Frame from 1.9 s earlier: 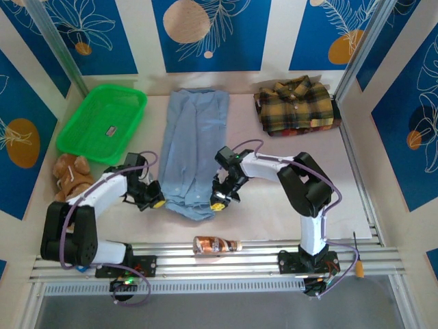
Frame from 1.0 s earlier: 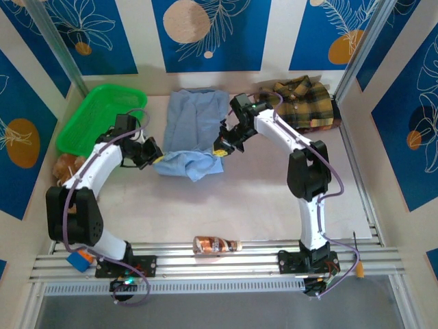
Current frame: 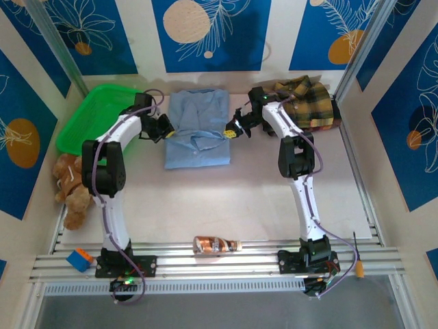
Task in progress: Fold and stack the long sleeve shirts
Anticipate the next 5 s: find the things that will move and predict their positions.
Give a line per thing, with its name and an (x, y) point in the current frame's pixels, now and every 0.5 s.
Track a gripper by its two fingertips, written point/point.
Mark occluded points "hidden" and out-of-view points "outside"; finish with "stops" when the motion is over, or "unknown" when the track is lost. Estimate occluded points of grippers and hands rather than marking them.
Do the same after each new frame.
light blue long sleeve shirt: (198, 130) (198, 130) (198, 130) (198, 130) (198, 130) (197, 131) (201, 138) (204, 149) (207, 161) (208, 168) (208, 168)
robot's left gripper: (174, 133)/(174, 133) (171, 119)/(179, 107) (175, 137)/(182, 131) (190, 152)/(196, 149) (199, 153)/(205, 149) (200, 161)/(206, 157) (184, 157)/(197, 146) (167, 185)/(179, 173) (156, 163)/(169, 153) (147, 165)/(161, 154) (151, 181)/(162, 169)
robot's right gripper: (224, 134)/(224, 134) (222, 109)/(228, 120) (221, 133)/(223, 135) (204, 132)/(206, 135) (208, 120)/(212, 127) (211, 128)/(215, 132) (210, 151)/(215, 155) (203, 180)/(207, 186) (178, 188)/(184, 199) (182, 148)/(187, 151) (187, 167)/(187, 167)

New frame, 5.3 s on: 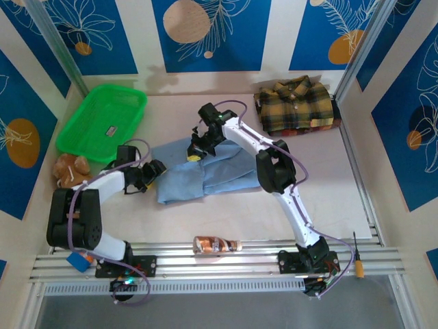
light blue long sleeve shirt: (208, 168) (208, 167) (198, 168) (186, 169) (182, 172) (190, 175) (197, 178) (202, 182) stops
robot's left gripper: (153, 182)/(164, 171) (158, 177)/(163, 172) (157, 166)/(157, 165) (133, 150)/(134, 150) (161, 147)/(162, 147) (188, 159)/(189, 159) (200, 168)/(201, 168) (210, 183)/(216, 186) (198, 169)/(210, 169) (174, 174)/(188, 171) (183, 184)/(197, 182)
robot's right gripper: (188, 160)/(188, 160) (192, 166)/(193, 166) (191, 166)/(191, 166) (193, 152)/(197, 154) (237, 140)/(242, 144) (239, 164)/(244, 167) (237, 165)/(241, 168) (237, 165)/(241, 169) (236, 164)/(242, 169) (237, 175)/(248, 184) (220, 173)/(231, 183)

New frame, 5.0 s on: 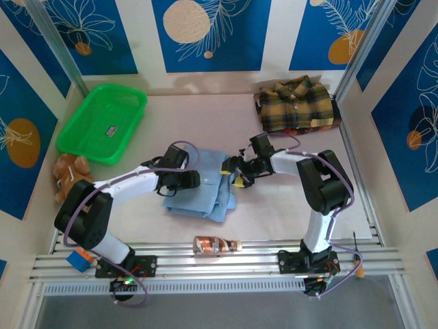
light blue long sleeve shirt: (201, 184) (199, 185) (209, 180) (270, 156) (260, 164) (235, 179) (225, 184) (227, 182) (224, 174) (220, 165) (220, 162)
robot's left gripper: (183, 184)/(197, 182) (187, 187)/(201, 186) (175, 176)/(194, 172) (146, 147)/(168, 139) (151, 150)/(171, 142) (147, 161)/(168, 153) (151, 177)/(170, 165) (195, 188)/(203, 184) (212, 159)/(218, 158) (228, 141)/(238, 139) (190, 100)/(204, 90)
robot's right gripper: (220, 173)/(231, 182) (212, 180)/(223, 187) (215, 181)/(216, 182) (272, 142)/(274, 142) (249, 164)/(250, 163) (208, 189)/(217, 184) (189, 177)/(209, 179) (257, 177)/(260, 178) (246, 199)/(248, 199) (207, 190)/(213, 194) (226, 161)/(241, 171)

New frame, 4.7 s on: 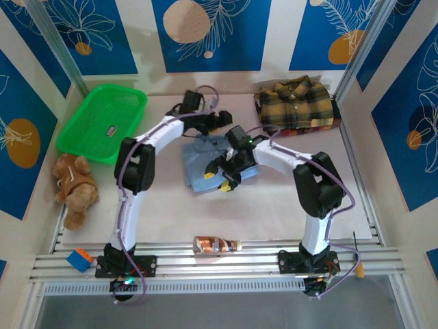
light blue long sleeve shirt: (220, 162) (220, 162) (221, 161) (221, 160) (227, 149) (244, 126) (262, 104) (273, 98) (285, 98) (293, 103) (296, 104)
robot's left gripper: (219, 129)/(233, 123) (184, 115)/(200, 107) (190, 166)/(207, 158) (193, 169)/(209, 162) (195, 160)/(212, 152) (198, 113)/(215, 108) (191, 119)/(209, 113) (189, 121)/(207, 115) (186, 125)/(204, 119) (174, 131)/(195, 125) (155, 139)/(177, 133)
robot's right gripper: (206, 178)/(219, 188) (242, 146)/(259, 152) (241, 154)/(258, 157) (237, 156)/(248, 157) (247, 140)/(247, 140) (268, 99)/(269, 99) (276, 87)/(276, 87) (289, 83)/(290, 83) (300, 84)/(301, 84) (312, 97)/(320, 98) (323, 98)/(346, 104)

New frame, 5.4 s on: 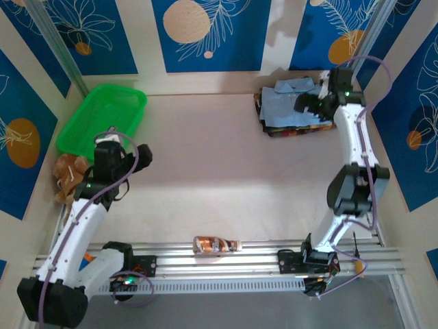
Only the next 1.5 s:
robot's left gripper: (121, 160)/(145, 150) (110, 174)/(136, 170) (128, 163)/(152, 164) (134, 155)/(157, 158)
robot's right gripper: (301, 107)/(325, 113) (286, 163)/(311, 166) (287, 159)/(309, 162) (280, 156)/(302, 157)

